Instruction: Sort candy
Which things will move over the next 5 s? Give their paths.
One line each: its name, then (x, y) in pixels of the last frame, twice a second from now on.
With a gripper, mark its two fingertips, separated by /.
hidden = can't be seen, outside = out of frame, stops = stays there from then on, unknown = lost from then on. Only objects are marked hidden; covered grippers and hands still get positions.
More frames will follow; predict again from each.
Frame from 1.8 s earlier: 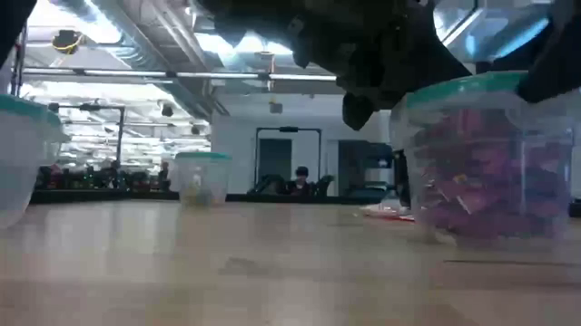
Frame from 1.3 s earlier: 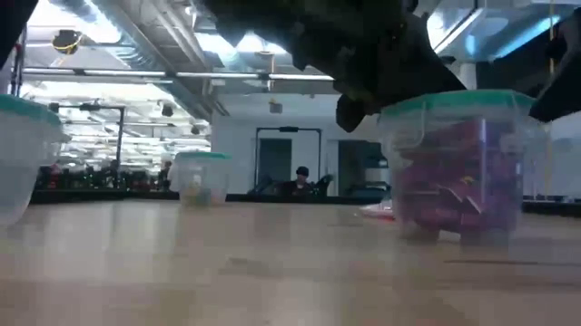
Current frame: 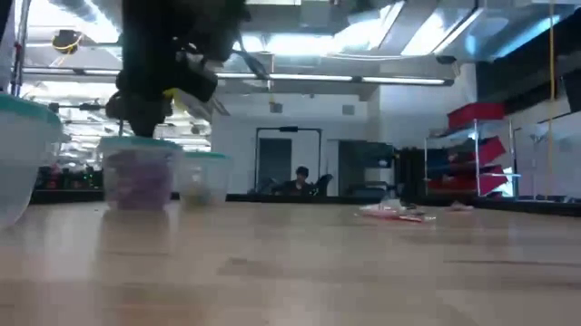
clear plastic tub: (18, 165) (18, 165) (18, 165) (62, 163) (126, 161) (200, 166) (282, 176) (309, 174) (334, 174) (341, 175) (334, 175)
green-rimmed clear lid: (23, 116) (23, 116) (23, 116) (66, 84) (132, 66) (206, 80) (287, 107) (312, 117) (337, 115) (343, 115) (337, 116)
robot's left gripper: (145, 152)/(145, 152) (144, 115)/(144, 115) (16, 38)/(16, 38) outside (257, 53)/(257, 53) (201, 103)/(201, 103) (309, 162)/(309, 162) (337, 140)/(337, 140) (346, 201)/(346, 201) (351, 197)/(351, 197) (364, 164)/(364, 164)
robot's right gripper: outside outside outside outside outside (489, 115)/(449, 130) outside (495, 181)/(463, 198) (481, 147)/(441, 171) (492, 127)/(453, 152) (421, 113)/(421, 119)

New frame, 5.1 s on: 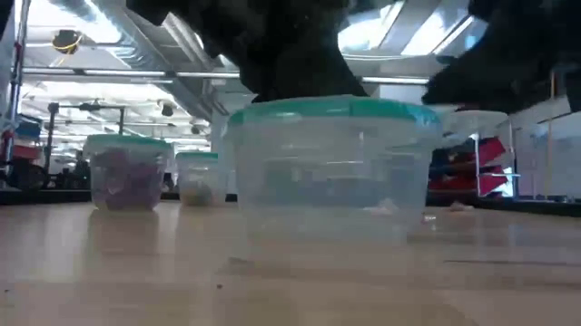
clear plastic tub: (332, 175) (329, 176) (301, 172) (313, 175) (327, 176) (336, 176) (346, 172) (348, 173) (322, 173) (315, 173) (328, 177)
green-rimmed clear lid: (336, 116) (332, 120) (305, 112) (317, 118) (330, 121) (339, 117) (346, 100) (349, 102) (324, 101) (318, 110) (330, 126)
robot's left gripper: (363, 165)/(363, 165) (376, 74)/(376, 74) (326, 130)/(326, 130) (333, 143)/(333, 143) (332, 186)/(332, 186) (341, 179)/(341, 179) (379, 135)/(379, 135) (376, 80)/(376, 80) (376, 132)/(376, 132) (365, 152)/(365, 152) (344, 191)/(344, 191)
robot's right gripper: (432, 88)/(427, 99) (570, 3)/(495, 61) (451, 123)/(445, 124) (468, 160)/(443, 174) (444, 132)/(412, 154) (440, 161)/(419, 168) (419, 113)/(423, 118) outside/(569, 12) (433, 127)/(426, 139) (477, 194)/(457, 201) (515, 83)/(454, 119)

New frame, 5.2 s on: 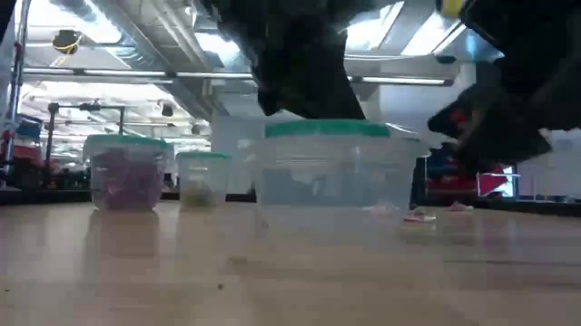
clear plastic tub: (334, 179) (336, 178) (336, 179) (277, 182) (232, 177) (249, 177) (266, 177) (290, 177) (305, 177) (289, 178) (272, 178)
green-rimmed clear lid: (336, 132) (338, 130) (338, 132) (277, 136) (232, 126) (248, 124) (264, 122) (289, 120) (303, 118) (290, 105) (284, 79)
robot's left gripper: (349, 189)/(349, 189) (372, 174)/(372, 174) (352, 99)/(352, 99) (317, 130)/(317, 130) (312, 94)/(312, 94) (251, 160)/(251, 160) (276, 186)/(276, 186) (311, 170)/(311, 170) (313, 147)/(313, 147) (309, 131)/(309, 131) outside
robot's right gripper: (559, 121)/(487, 152) (428, 130)/(431, 133) outside/(484, 24) (412, 122)/(409, 128) (421, 167)/(403, 175) (327, 182)/(319, 190) outside/(394, 43) (413, 34)/(364, 19) (363, 123)/(338, 89) (344, 93)/(341, 90) outside

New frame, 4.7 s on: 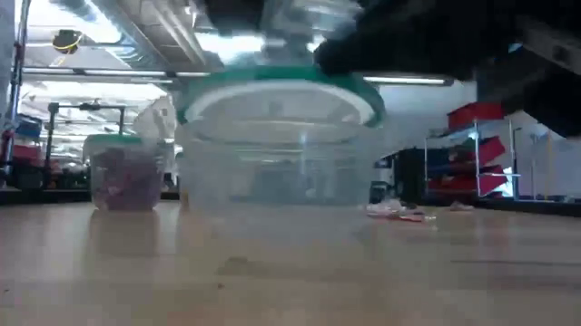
clear plastic tub: (277, 178) (268, 178) (267, 174) (264, 170) (248, 170) (252, 170) (268, 171) (296, 172) stops
green-rimmed clear lid: (281, 96) (287, 67) (289, 113) (290, 167) (286, 203) stops
wrapped red candy stick: (392, 216) (392, 216) (392, 216) (392, 216) (392, 216) (392, 216) (394, 210) (399, 190) (320, 68) (292, 228) (292, 228)
robot's left gripper: (309, 49)/(309, 49) outside outside outside (133, 5)/(133, 5) (104, 146)/(104, 146) (161, 172)/(161, 172) (128, 179)/(128, 179) (129, 179)/(129, 179) (134, 178)/(134, 178) (122, 176)/(122, 176)
robot's right gripper: (321, 56)/(320, 55) outside (257, 133)/(257, 132) (273, 130)/(277, 118) (406, 99)/(401, 103) (421, 166)/(427, 164) (398, 233)/(408, 227) (405, 192)/(405, 192) (348, 51)/(347, 53) (345, 78)/(344, 88) (397, 165)/(408, 165)

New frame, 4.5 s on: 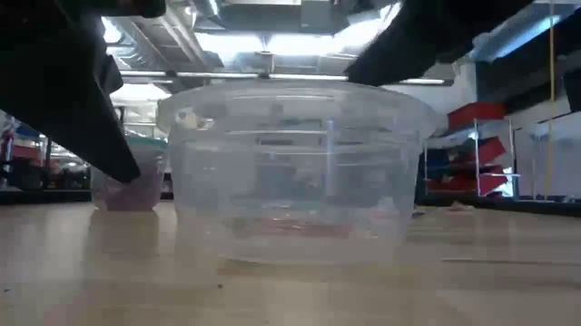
wrapped red candy stick: (385, 210) (385, 210) (385, 210) (384, 200) (379, 147) (379, 155) (391, 196) (375, 156) (338, 66) (311, 130) (304, 232)
wrapped yellow-green candy stick: (405, 215) (405, 215) (405, 215) (406, 205) (411, 157) (416, 166) (419, 205) (420, 218) stops
robot's left gripper: (134, 178)/(134, 178) (122, 176)/(122, 176) (140, 177)/(140, 177) (136, 177)/(136, 177) (132, 177)/(132, 177) stops
robot's right gripper: (345, 78)/(344, 88) (397, 165)/(408, 165) (372, 218)/(386, 212) (391, 220)/(391, 220) (414, 180)/(414, 179) (407, 136)/(407, 136) (435, 214)/(432, 209) (431, 214)/(431, 214) (387, 65)/(387, 65) (352, 99)/(350, 99) (381, 13)/(355, 38)

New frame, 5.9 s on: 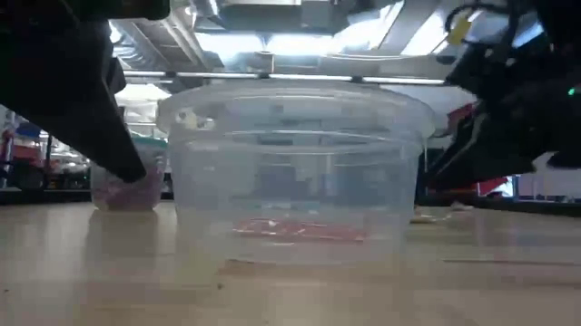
wrapped yellow-green candy stick: (421, 219) (421, 219) (414, 218) (401, 149) (361, 121) (316, 108) (306, 137) (305, 177) (304, 217) (304, 225) (304, 225)
robot's right gripper: (431, 189)/(424, 183) (429, 225)/(424, 215) (432, 231)/(432, 230) (411, 167)/(411, 167) outside (336, 79)/(335, 82) (383, 47)/(368, 70) (420, 107)/(413, 108) (405, 189)/(406, 187) (410, 235)/(415, 232) (402, 149)/(402, 149)

